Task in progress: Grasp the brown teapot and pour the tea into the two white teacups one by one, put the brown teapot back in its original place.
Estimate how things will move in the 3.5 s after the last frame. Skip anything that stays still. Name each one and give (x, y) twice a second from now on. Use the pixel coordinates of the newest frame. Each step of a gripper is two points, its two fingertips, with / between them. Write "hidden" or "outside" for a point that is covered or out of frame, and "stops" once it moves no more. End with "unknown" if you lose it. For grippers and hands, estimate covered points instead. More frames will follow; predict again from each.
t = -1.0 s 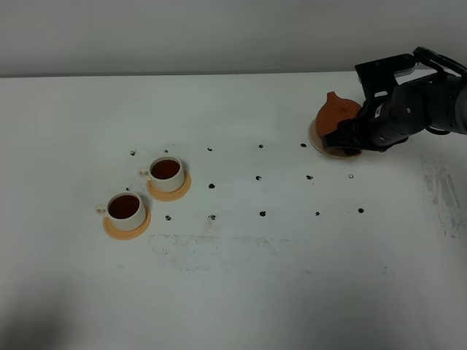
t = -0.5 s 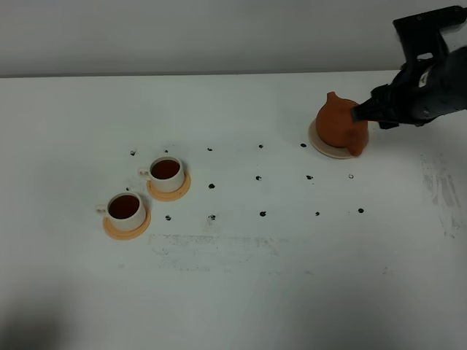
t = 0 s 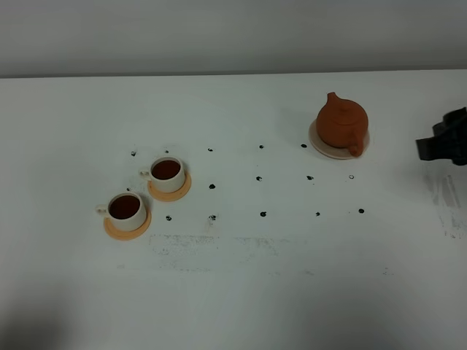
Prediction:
black robot gripper: (420, 156)/(418, 142) (441, 158)/(439, 142) outside outside outside outside outside outside

